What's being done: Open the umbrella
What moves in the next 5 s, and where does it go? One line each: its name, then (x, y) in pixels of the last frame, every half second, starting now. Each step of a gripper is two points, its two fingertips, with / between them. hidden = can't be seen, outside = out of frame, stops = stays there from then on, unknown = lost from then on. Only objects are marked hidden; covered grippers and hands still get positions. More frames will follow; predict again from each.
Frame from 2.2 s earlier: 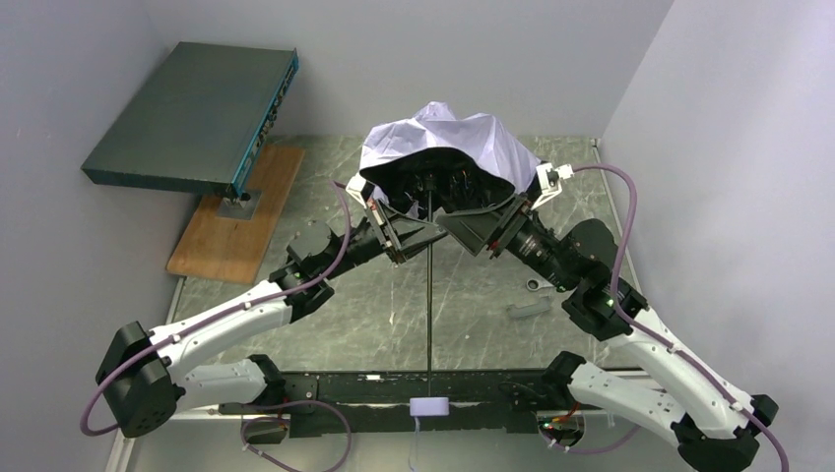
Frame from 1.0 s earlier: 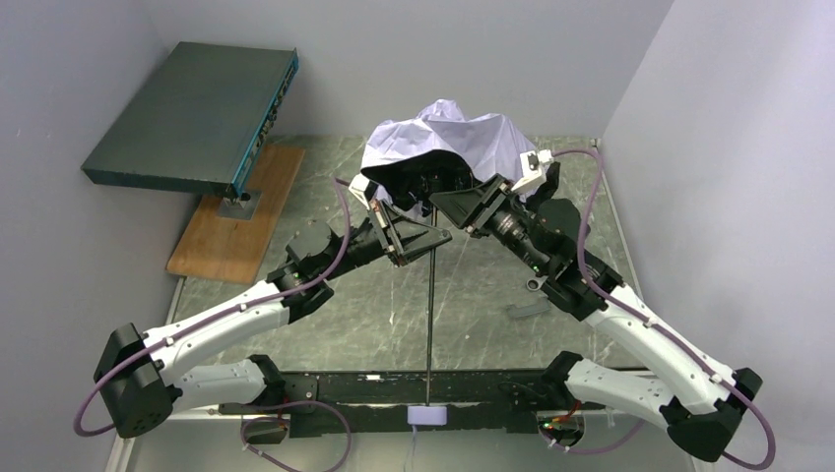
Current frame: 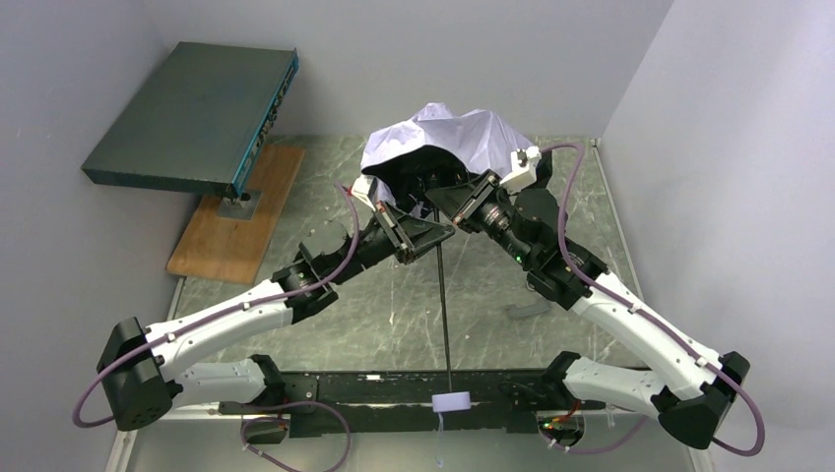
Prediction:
lavender folding umbrella: (450, 175) (460, 163) (469, 153) (461, 146) (458, 126) (462, 126) (474, 129) (502, 119) (499, 110) stops
robot's left gripper: (454, 232)/(454, 231) (470, 230)/(471, 230) (472, 212)/(473, 212) (474, 213)/(475, 213) (484, 204)/(484, 204) (489, 220)/(490, 220) (500, 240)/(501, 240) (494, 227)/(495, 227) (482, 202)/(483, 202) stops
robot's right gripper: (432, 188)/(435, 190) (444, 185)/(447, 188) (455, 163)/(457, 166) (456, 161)/(459, 164) (470, 137)/(473, 141) (481, 153)/(484, 157) (508, 87)/(519, 110) (527, 96)/(545, 117) (500, 151)/(513, 163) (468, 152)/(477, 157) (471, 142)/(475, 144)

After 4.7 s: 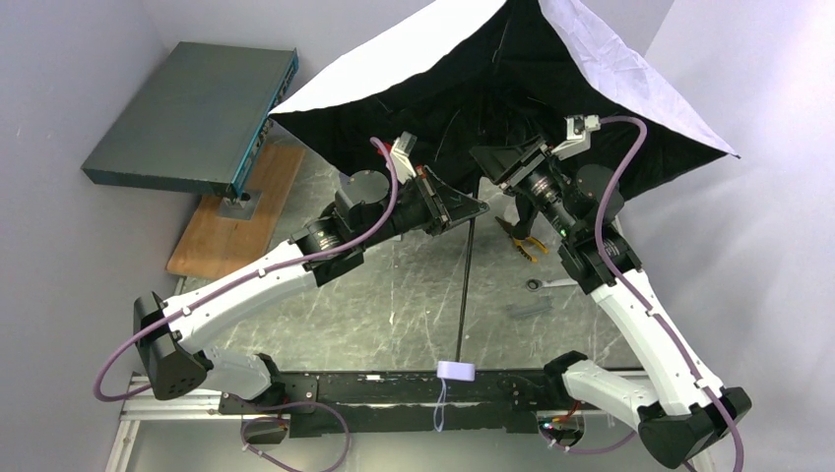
lavender folding umbrella: (504, 107) (496, 104) (500, 104) (507, 104) (514, 103) (514, 98) (515, 89) (506, 85) (504, 117) (512, 149) (520, 177)
robot's left gripper: (486, 206)/(486, 205) (483, 203)/(483, 202) (483, 206)/(484, 206) (483, 208)/(484, 208) (483, 213)/(484, 213) (485, 212)/(486, 211) (493, 221)/(494, 221) (486, 211)/(486, 211) (486, 228)/(487, 228) (483, 230)/(498, 232) (491, 234)/(506, 241)
robot's right gripper: (474, 147)/(480, 151) (465, 145)/(469, 147) (457, 150)/(469, 156) (457, 130)/(477, 141) (466, 138)/(471, 141) (468, 135)/(473, 138) (476, 121)/(481, 125) (465, 109)/(469, 113) (451, 125)/(455, 127) (460, 143)/(465, 144) (469, 149)/(474, 151)

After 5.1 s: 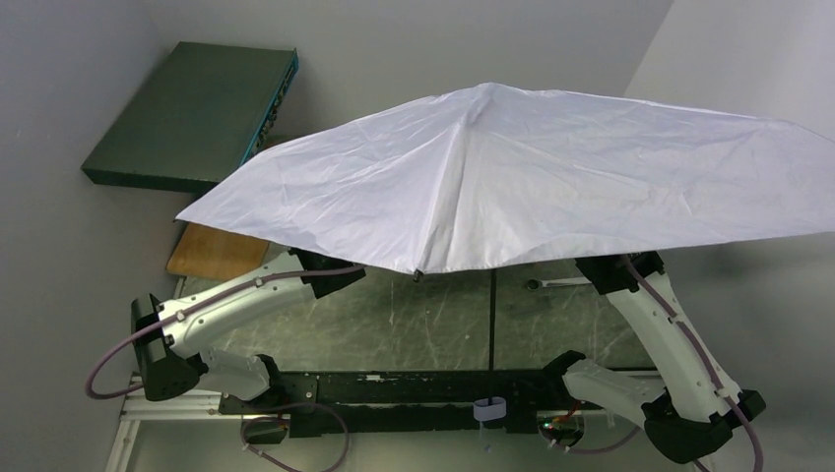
lavender folding umbrella: (522, 185) (522, 205) (510, 204) (511, 206) (518, 188) (508, 185) (495, 209) (491, 222) (486, 177) (491, 167) (487, 158)
robot's left gripper: (497, 238)/(509, 247) (531, 267)/(531, 267) (511, 270)/(512, 271) (499, 267)/(511, 273) (461, 275)/(478, 293) (479, 288)/(485, 294) (486, 295)/(490, 303) (476, 304)/(476, 304) (488, 302)/(488, 302) (487, 293)/(487, 293) (498, 292)/(498, 292)
robot's right gripper: (472, 150)/(477, 151) (482, 151)/(486, 152) (472, 185)/(487, 183) (477, 196)/(478, 196) (479, 196)/(479, 197) (468, 195)/(469, 196) (457, 195)/(457, 195) (465, 202)/(467, 202) (467, 192)/(471, 194) (491, 196)/(494, 195) (471, 191)/(474, 189)

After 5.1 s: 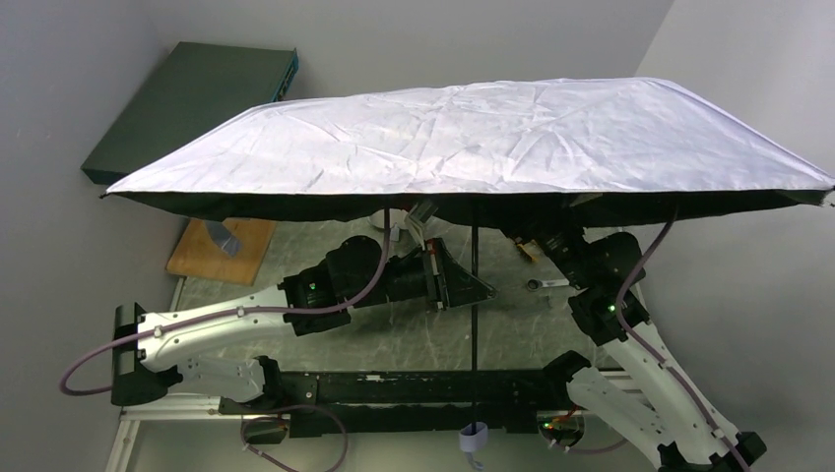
lavender folding umbrella: (485, 156) (498, 157) (509, 157) (509, 108) (503, 69) (498, 70) (502, 73) (511, 91) (509, 129) (509, 171) (498, 195)
robot's left gripper: (497, 290)/(497, 290) (502, 292)/(503, 292) (507, 293)/(508, 293) (510, 265)/(510, 265) (509, 226)/(510, 226) (500, 206)/(501, 206) (504, 248)/(505, 248) (476, 318)/(502, 333) (479, 318)/(501, 332) (446, 308)/(480, 327) (437, 303)/(471, 324)
robot's right gripper: (478, 191)/(481, 189) (471, 189)/(474, 187) (472, 183)/(473, 183) (475, 129)/(477, 130) (483, 83)/(485, 85) (466, 48)/(468, 51) (481, 98)/(482, 100) (509, 82)/(510, 83) (496, 91)/(497, 92) (484, 113)/(486, 113) (473, 119)/(475, 119)

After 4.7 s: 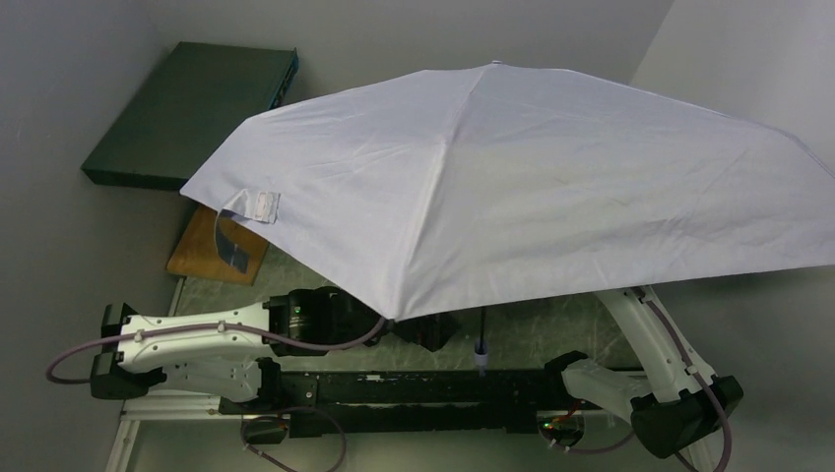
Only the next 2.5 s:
lavender folding umbrella: (509, 189) (500, 200) (509, 197) (502, 170) (485, 167) (485, 167)
robot's left gripper: (425, 305)/(460, 323) (463, 297)/(498, 321) (400, 325)/(438, 348) (367, 346)/(406, 366) (363, 346)/(403, 366) (330, 335)/(372, 349)
robot's right gripper: (482, 116)/(484, 116) (470, 120)/(472, 120) (506, 120)/(510, 121) (496, 141)/(536, 148) (497, 210)/(530, 217) (504, 266)/(532, 277)

